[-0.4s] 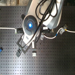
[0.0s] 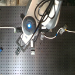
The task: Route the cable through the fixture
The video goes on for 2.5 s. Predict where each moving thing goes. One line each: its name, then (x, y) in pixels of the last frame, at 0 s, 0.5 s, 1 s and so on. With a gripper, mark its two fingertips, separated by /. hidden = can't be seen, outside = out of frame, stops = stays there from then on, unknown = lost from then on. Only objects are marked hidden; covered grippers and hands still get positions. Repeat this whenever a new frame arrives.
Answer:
white cable with colored bands: (38, 32) (37, 30) (36, 30) (36, 29) (36, 29) (36, 29)
robot's right gripper: (34, 32)/(34, 31) (30, 30)/(31, 29) (28, 27)/(29, 27) (27, 26)/(27, 26) (26, 24)/(27, 24) (25, 23)/(25, 23)

